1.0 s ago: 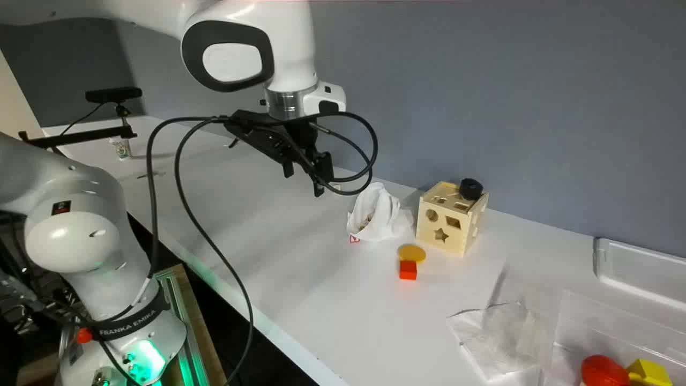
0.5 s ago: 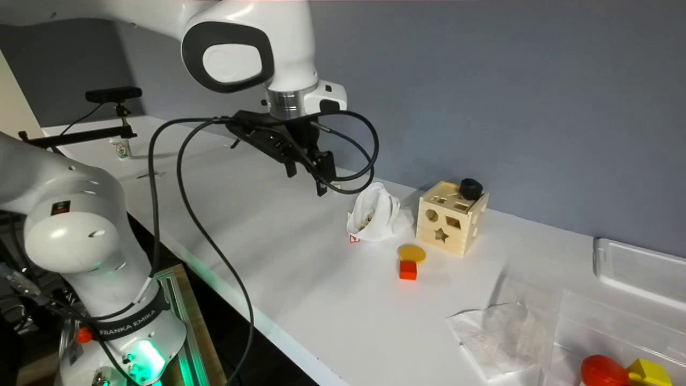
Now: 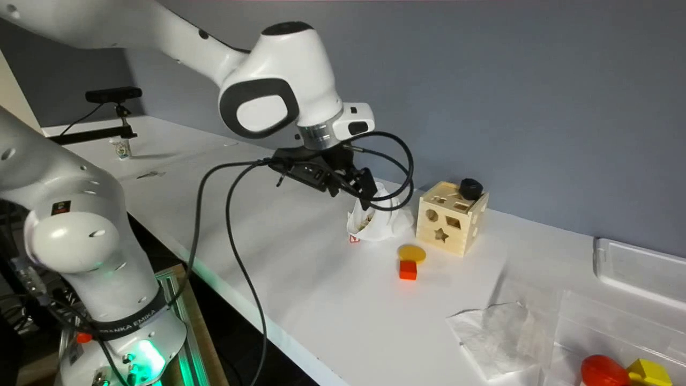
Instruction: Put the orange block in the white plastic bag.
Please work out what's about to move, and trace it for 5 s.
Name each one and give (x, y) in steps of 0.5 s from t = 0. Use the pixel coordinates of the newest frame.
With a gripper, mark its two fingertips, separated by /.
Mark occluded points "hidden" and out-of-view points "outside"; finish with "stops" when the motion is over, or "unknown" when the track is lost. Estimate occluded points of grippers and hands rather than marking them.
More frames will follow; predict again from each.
orange block: (407, 270) (407, 270) (407, 270) (407, 270) (407, 270) (407, 270) hidden hidden (403, 246) (373, 205) (360, 196)
gripper: (366, 207)/(337, 195) (378, 236)/(345, 225) (385, 234)/(350, 224) (392, 233)/(356, 230) (394, 248)/(358, 244) (406, 259)/(369, 254) (429, 269)/(393, 264) (418, 271)/(400, 268) (416, 255)/(399, 252) (381, 201)/(365, 198) (368, 197)/(354, 194)

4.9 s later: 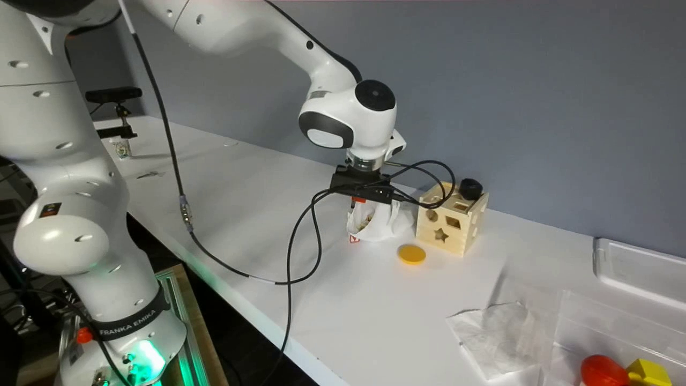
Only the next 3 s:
gripper: (367, 196)/(353, 193) (374, 202)/(360, 199) (376, 206)/(362, 203) (387, 206)/(371, 202) (387, 214)/(361, 207) (378, 217)/(350, 210) (362, 177)/(333, 169)

